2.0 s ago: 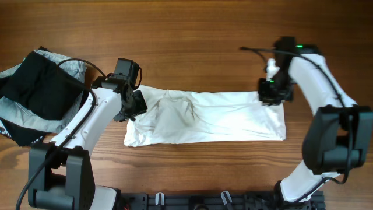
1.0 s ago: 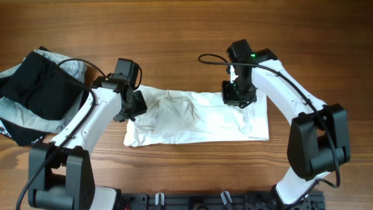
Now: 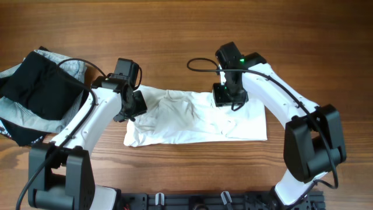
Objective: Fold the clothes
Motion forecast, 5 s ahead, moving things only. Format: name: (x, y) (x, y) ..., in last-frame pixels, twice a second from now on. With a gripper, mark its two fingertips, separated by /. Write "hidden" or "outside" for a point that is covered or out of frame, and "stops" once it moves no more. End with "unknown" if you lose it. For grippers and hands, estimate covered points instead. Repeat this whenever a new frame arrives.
white garment: (194, 116) (194, 116) (194, 116) (194, 116) (193, 117) (192, 118) (193, 118) (187, 117) (179, 115) stops
robot's left gripper: (129, 115)/(140, 111) (129, 115)/(140, 111) (128, 115)/(140, 111) (128, 115)/(141, 111) (128, 115)/(141, 111) (125, 116)/(143, 110) (125, 118)/(147, 113) (143, 119)/(143, 119) (102, 88)/(102, 88) (183, 97)/(185, 97) (194, 102)/(205, 105)
robot's right gripper: (218, 104)/(228, 103) (208, 127)/(216, 126) (207, 127)/(215, 125) (211, 127)/(221, 125) (211, 137)/(213, 137) (200, 127)/(209, 124) (213, 121)/(223, 119) (221, 117)/(231, 116) (252, 103)/(263, 105) stops

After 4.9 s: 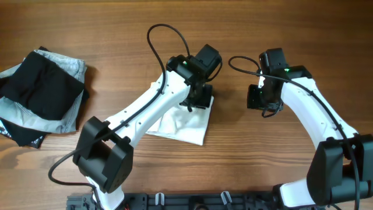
white garment: (179, 113) (177, 112) (179, 115) (182, 118) (184, 121) (183, 121) (188, 113) (193, 104) stops
robot's left gripper: (193, 102)/(202, 104) (146, 71)/(159, 68) (132, 73)/(145, 68) (132, 75)/(145, 70) (154, 88)/(168, 84) (164, 101)/(178, 100) (155, 105)/(168, 101) (154, 90)/(167, 84) (156, 101)/(169, 96) (154, 107)/(167, 103) (153, 97)/(167, 92)
robot's right gripper: (250, 103)/(262, 105) (216, 103)/(229, 100) (192, 114)/(195, 113) (208, 137)/(215, 136) (216, 142)/(223, 142) (207, 145)/(214, 145) (222, 102)/(228, 103) (227, 86)/(238, 86) (233, 112)/(235, 112) (237, 109)/(241, 109) (221, 102)/(226, 102)

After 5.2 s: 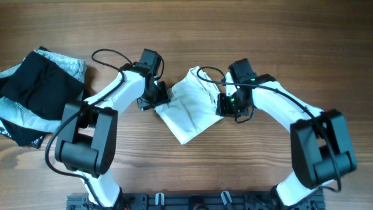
white garment: (191, 105) (196, 103) (197, 105) (159, 97) (112, 86) (64, 76) (50, 77) (43, 80) stops
robot's left gripper: (154, 107)/(168, 103) (154, 118)/(168, 115) (164, 81)/(186, 77) (198, 90)/(198, 90) (126, 58)/(127, 58) (41, 63)/(41, 62) outside/(4, 70) (2, 78)/(20, 54) (110, 75)/(137, 68) (102, 103)/(131, 97) (91, 106)/(124, 103)
robot's right gripper: (217, 112)/(222, 112) (222, 89)/(235, 88) (228, 83)/(245, 82) (229, 86)/(246, 85) (229, 87)/(246, 85) (229, 87)/(246, 85) (229, 87)/(246, 85) (226, 84)/(247, 83) (224, 67)/(252, 67) (255, 82)/(286, 87) (263, 103)/(294, 109)

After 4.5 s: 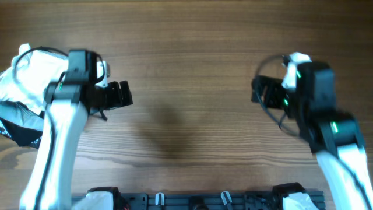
robot's left gripper: (102, 103)/(131, 97) (91, 106)/(124, 103) (91, 106)/(124, 103) (91, 107)/(124, 103) (91, 107)/(124, 104) (91, 107)/(124, 104) (91, 107)/(124, 104) (90, 113)/(124, 110) (101, 114)/(131, 114) (101, 111)/(132, 113) (101, 111)/(132, 113)
robot's right gripper: (255, 82)/(286, 87) (263, 103)/(294, 109) (259, 103)/(289, 109) (259, 122)/(285, 129) (267, 106)/(298, 106) (260, 109)/(293, 106) stops

